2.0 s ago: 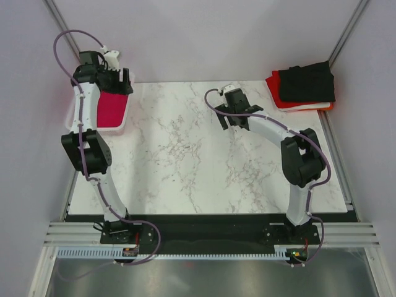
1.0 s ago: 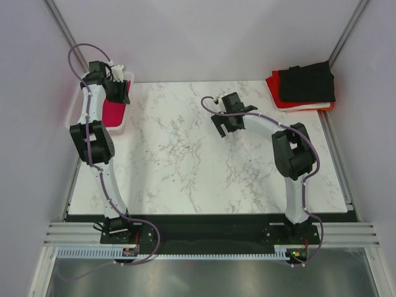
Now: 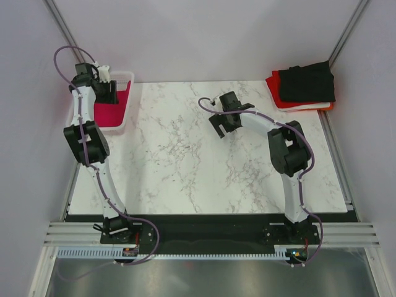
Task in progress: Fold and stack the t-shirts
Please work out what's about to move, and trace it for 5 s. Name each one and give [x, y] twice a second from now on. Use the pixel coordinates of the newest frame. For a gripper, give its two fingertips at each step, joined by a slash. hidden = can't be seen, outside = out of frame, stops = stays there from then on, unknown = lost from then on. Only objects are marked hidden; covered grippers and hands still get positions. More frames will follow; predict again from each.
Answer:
magenta t-shirt: [109, 109] [109, 109] [110, 100] [117, 69] [168, 98] [185, 140] [189, 138] [189, 135] [189, 135] [191, 131] [202, 121]
robot's left gripper: [108, 102]/[119, 103] [115, 115]/[115, 115] [103, 91]/[103, 91] [111, 45]/[111, 45] [175, 76]/[175, 76] [184, 121]/[184, 121] [162, 96]/[171, 95] [152, 110]/[161, 109] [151, 106]/[160, 105] [151, 106]/[160, 105] [146, 81]/[155, 81]
robot's right gripper: [221, 135]/[235, 125] [221, 135]/[235, 125] [222, 130]/[236, 120] [222, 98]/[238, 90] [243, 95]/[261, 89] [232, 131]/[242, 119] [198, 162]/[200, 148] [194, 161]/[195, 148] [196, 153]/[199, 142] [200, 141]/[201, 140] [200, 90]/[200, 89]

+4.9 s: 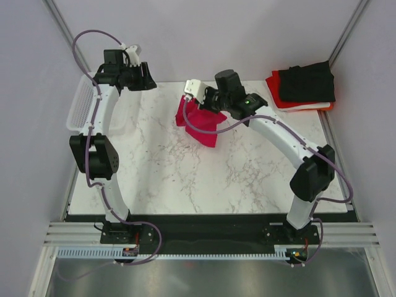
magenta t-shirt: [202, 119] [206, 132] [213, 137] [218, 142] [218, 138] [218, 121] [210, 135] stops
robot's left gripper: [147, 86]/[156, 86] [154, 86]/[161, 86] [185, 118]/[190, 119] [186, 124]/[192, 125] [185, 120]/[185, 120] [156, 112]/[156, 112] [154, 137]/[158, 140] [147, 129]/[153, 133] [150, 135]/[155, 137] [152, 139]/[157, 141] [157, 141]/[157, 141]
robot's right gripper: [201, 103]/[201, 102] [220, 108]/[220, 107] [245, 136]/[245, 136] [244, 141]/[244, 141] [246, 132]/[246, 131] [261, 121]/[262, 120] [261, 134]/[261, 134] [259, 133]/[259, 133] stops

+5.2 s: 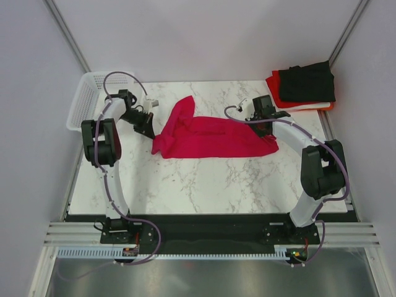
magenta t-shirt: [209, 135] [208, 134] [209, 137] [209, 137] [209, 137] [209, 137] [214, 127] [221, 103] [221, 94] [234, 121] [231, 154]
robot's left gripper: [155, 138]/[155, 138] [143, 121]/[143, 121] [142, 152]/[142, 152] [143, 151]/[143, 151] [143, 150]/[143, 150] [143, 148]/[143, 148] [142, 134]/[142, 134] [134, 79]/[134, 79] [117, 72]/[117, 72] [86, 88]/[86, 88] [86, 81]/[86, 81]
robot's right gripper: [260, 132]/[260, 131] [265, 132]/[265, 131] [253, 128]/[258, 124] [255, 128]/[259, 127] [259, 129]/[263, 128] [261, 129]/[266, 128] [264, 119]/[264, 119] [289, 55]/[289, 55] [324, 43]/[324, 43] outside [389, 35]/[389, 35]

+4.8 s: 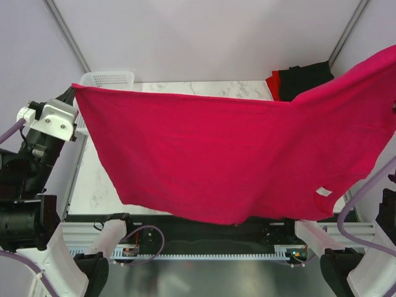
magenta t-shirt: [238, 150] [215, 164] [208, 167] [209, 152] [207, 141] [205, 138] [204, 137] [204, 138] [203, 139] [203, 144] [204, 148]
robot's left gripper: [75, 84]/[75, 84] [120, 97]/[120, 97] [140, 113]/[140, 113] [140, 102]/[140, 102] [139, 88]/[139, 88] [141, 86]/[141, 86] [136, 84]/[136, 84] [139, 86]/[139, 86] [136, 94]/[136, 94] [134, 98]/[134, 98] [136, 108]/[136, 108]
robot's right gripper: outside [306, 56]/[306, 56] [259, 92]/[259, 92] [256, 75]/[256, 75] [254, 64]/[254, 64] [255, 73]/[255, 73] [261, 72]/[261, 72] [264, 84]/[264, 84] [266, 94]/[266, 94] [264, 102]/[264, 102] [263, 124]/[263, 124]

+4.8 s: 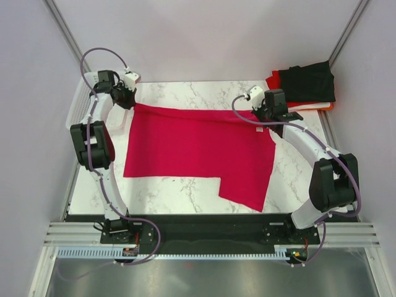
magenta t-shirt: [204, 148] [204, 148] [204, 148] [204, 148] [204, 148] [204, 148] [204, 148] [204, 148] [205, 148] [212, 142] [213, 139]
robot's left gripper: [135, 104]/[135, 104] [133, 106]/[135, 107] [138, 90]/[140, 91] [148, 105]/[149, 106] [147, 114]/[148, 114] [147, 115]/[148, 116] [147, 115]/[147, 116] [146, 112]/[147, 113] [148, 116]/[149, 117] [152, 114]/[153, 115] [152, 113]/[153, 114]
robot's right gripper: [264, 117]/[264, 117] [258, 130]/[261, 128] [254, 114]/[257, 112] [247, 118]/[251, 116] [239, 128]/[242, 125] [239, 125]/[239, 125] [220, 137]/[220, 136] [237, 123]/[240, 120] [253, 120]/[255, 119] [258, 108]/[259, 107] [258, 107]/[260, 106]

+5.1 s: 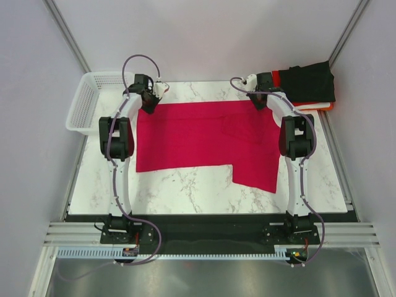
magenta t-shirt: [212, 139] [211, 139] [211, 139] [211, 139] [211, 139] [211, 139] [211, 139] [211, 139] [211, 138] [209, 135] [209, 127]
robot's left gripper: [152, 111]/[153, 112] [150, 108]/[154, 110] [136, 89]/[145, 96] [143, 147]/[149, 152] [139, 149]/[145, 153] [136, 155]/[142, 158] [135, 170]/[141, 173] [133, 173]/[139, 175] [137, 169]/[138, 169] [136, 163]/[136, 163] [133, 140]/[133, 140]
robot's right gripper: [258, 107]/[259, 106] [257, 108]/[261, 106] [259, 120]/[263, 112] [271, 185]/[269, 177] [273, 193]/[270, 187] [273, 197]/[270, 191] [270, 192]/[270, 192] [271, 190]/[271, 190] [271, 189]/[271, 189] [272, 167]/[272, 167] [271, 125]/[271, 125]

